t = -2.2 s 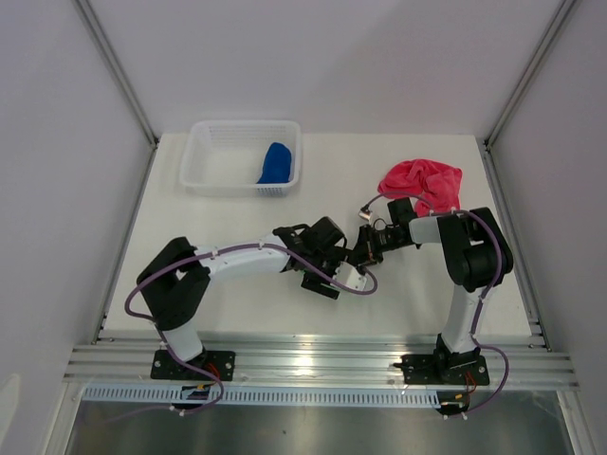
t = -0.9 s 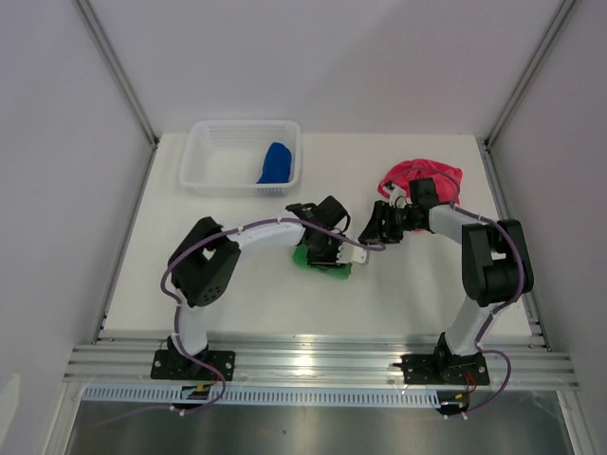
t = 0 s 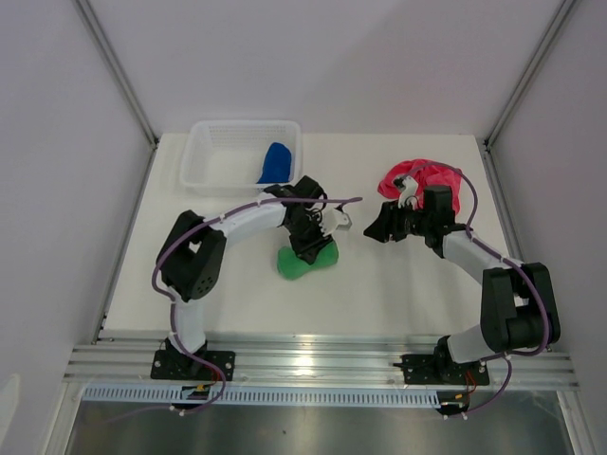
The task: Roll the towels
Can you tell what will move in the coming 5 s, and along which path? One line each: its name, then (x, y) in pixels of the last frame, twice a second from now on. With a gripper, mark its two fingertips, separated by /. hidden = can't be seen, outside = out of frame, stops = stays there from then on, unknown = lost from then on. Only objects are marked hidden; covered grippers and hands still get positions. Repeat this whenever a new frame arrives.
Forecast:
green rolled towel: (306, 259) (276, 209) (246, 159) (247, 164) (247, 169) (247, 170) (247, 170) (247, 171) (249, 173) stops
robot's left gripper: (310, 255)/(312, 262) (277, 155)/(283, 160) (246, 153)/(253, 155) (246, 168)/(253, 169) (247, 174)/(254, 174) (243, 174)/(255, 173) (240, 177)/(255, 176) (236, 173)/(255, 172) (239, 186)/(250, 184) (248, 187)/(255, 185) (240, 185)/(256, 182)
robot's right gripper: (365, 232)/(375, 228) (364, 230)/(375, 227) (356, 212)/(368, 207) (359, 212)/(372, 208) (362, 209)/(374, 205) (364, 210)/(378, 206) (366, 207)/(380, 203) (367, 209)/(381, 205) (368, 211)/(383, 207) stops

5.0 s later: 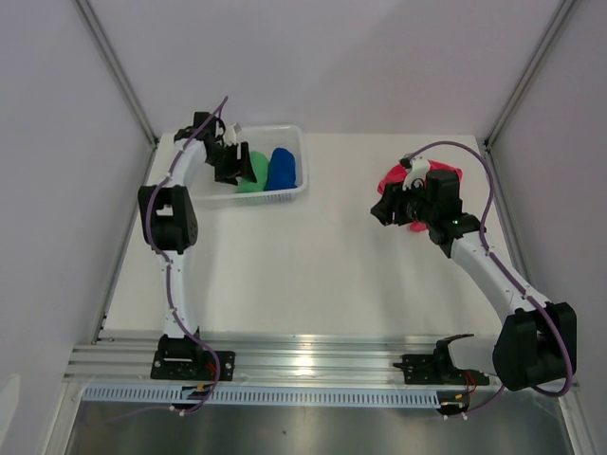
red towel: (425, 190) (425, 190) (425, 190) (425, 190) (424, 189) (398, 182) (361, 210) (353, 249) (358, 251) (349, 242) (332, 222)
robot's left gripper: (239, 184)/(255, 181) (207, 133)/(237, 145) (148, 147)/(187, 153) (158, 210)/(189, 216) (193, 217)/(207, 222) (193, 202)/(208, 207) (195, 181)/(215, 189) (279, 201)/(292, 221) (310, 256)/(313, 282) (319, 255)/(321, 275) (314, 263)/(314, 263)
robot's right gripper: (373, 210)/(387, 206) (414, 177)/(445, 181) (457, 182)/(468, 188) (405, 218)/(422, 221) (413, 224)/(413, 224) (380, 167)/(380, 167) (389, 133)/(389, 133) (398, 255)/(405, 265) (404, 241)/(418, 248) (391, 282)/(407, 290) (379, 252)/(379, 252)

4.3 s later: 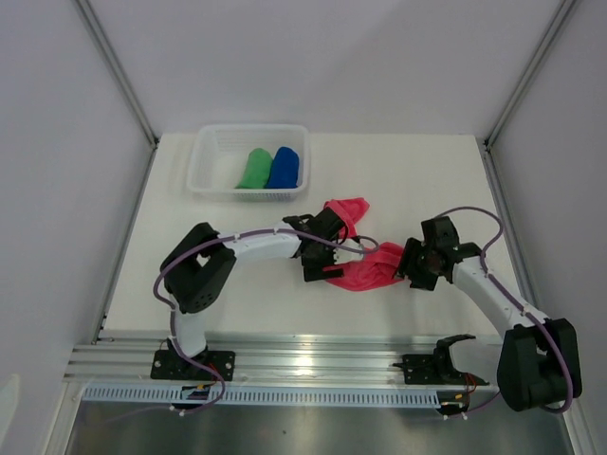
red towel: (357, 251) (340, 231) (323, 211) (282, 228) (315, 264) (315, 264) (315, 264) (315, 264) (316, 264) (317, 263) (338, 252)
robot's left gripper: (315, 252)/(317, 278) (320, 269)/(320, 269) (278, 223)/(278, 223) (278, 212)/(279, 213) (274, 252)/(279, 261) (246, 276)/(251, 280) (239, 275)/(247, 281) (247, 282)/(247, 282) (236, 279)/(241, 283) (240, 281)/(243, 283) (245, 273)/(245, 273)
robot's right gripper: (394, 277)/(410, 284) (394, 274)/(395, 275) (343, 169)/(343, 169) (375, 181)/(375, 181) (404, 229)/(404, 229) (409, 230)/(409, 230) (411, 230)/(411, 230) (414, 231)/(414, 231) (417, 230)/(417, 230) (417, 231)/(417, 231) (430, 224)/(430, 224)

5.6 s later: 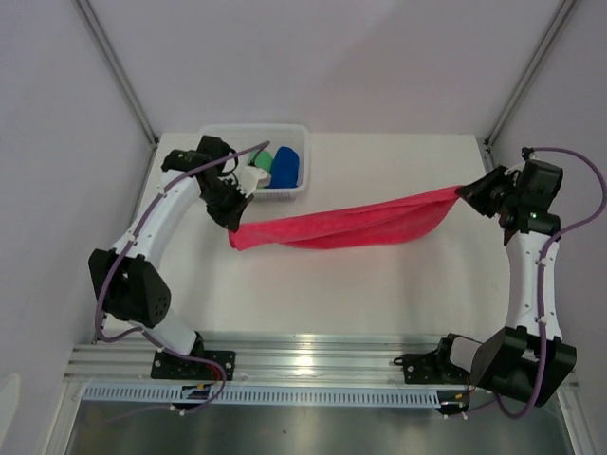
red towel: (353, 224) (337, 242) (324, 257) (324, 257) (323, 257) (345, 228) (355, 201) (330, 218) (338, 202) (340, 218) (339, 252)
robot's left gripper: (237, 230)/(237, 230) (240, 284)/(241, 290) (239, 281)/(244, 291) (240, 283)/(247, 299) (243, 290)/(243, 290) (239, 223)/(239, 223) (223, 169)/(223, 169) (227, 214)/(227, 214) (225, 168)/(225, 168) (227, 204)/(227, 204) (225, 276)/(225, 276)
robot's right gripper: (457, 191)/(457, 191) (407, 250)/(407, 250) (408, 250)/(408, 250) (412, 249)/(412, 249) (415, 248)/(415, 248) (455, 223)/(455, 223) (484, 162)/(484, 162) (463, 218)/(463, 218) (477, 164)/(477, 164) (459, 210)/(459, 210) (448, 268)/(448, 268)

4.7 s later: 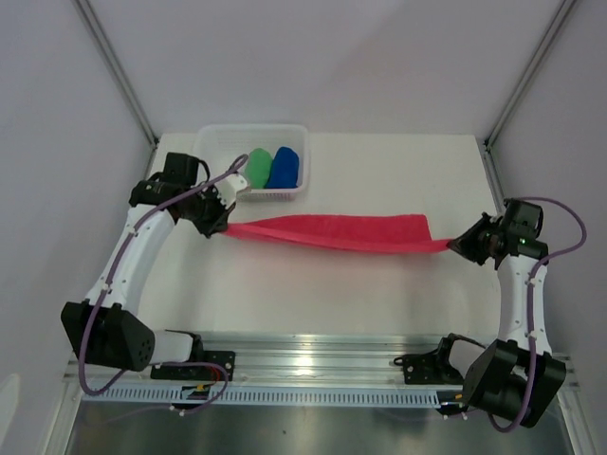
red towel: (343, 233) (337, 263) (334, 262) (330, 240) (325, 212) (332, 231) (329, 269) (328, 277) (329, 281) stops
robot's left gripper: (226, 229)/(226, 229) (224, 295)/(224, 295) (217, 289)/(217, 289) (206, 202)/(206, 202) (211, 166)/(211, 166) (218, 240)/(218, 240) (217, 305)/(217, 305) (212, 314)/(212, 314) (217, 312)/(217, 313) (213, 312)/(217, 327) (213, 244)/(224, 254)
robot's right gripper: (450, 244)/(450, 244) (447, 279)/(447, 279) (451, 279)/(451, 279) (471, 201)/(471, 201) (472, 155)/(472, 155) (446, 244)/(446, 244) (443, 284)/(443, 284) (447, 295)/(447, 295) (446, 303)/(446, 303) (443, 294)/(455, 304) (429, 254)/(436, 258)

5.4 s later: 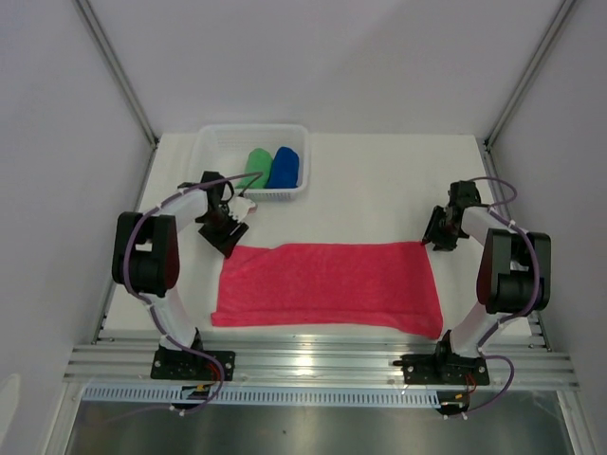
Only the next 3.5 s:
red towel: (330, 285) (330, 285) (329, 284) (328, 283) (327, 273) stops
robot's left gripper: (218, 246)/(229, 256) (232, 254)/(232, 254) (228, 246)/(228, 246) (228, 246)/(228, 246) (225, 240)/(225, 240) (218, 232)/(230, 240) (221, 281)/(226, 295) (216, 287)/(219, 301)
robot's right gripper: (423, 244)/(433, 248) (421, 239)/(422, 240) (423, 236)/(426, 238) (414, 248)/(426, 252) (421, 240)/(421, 240) (424, 230)/(439, 237) (427, 280)/(440, 293) (424, 295)/(436, 310)

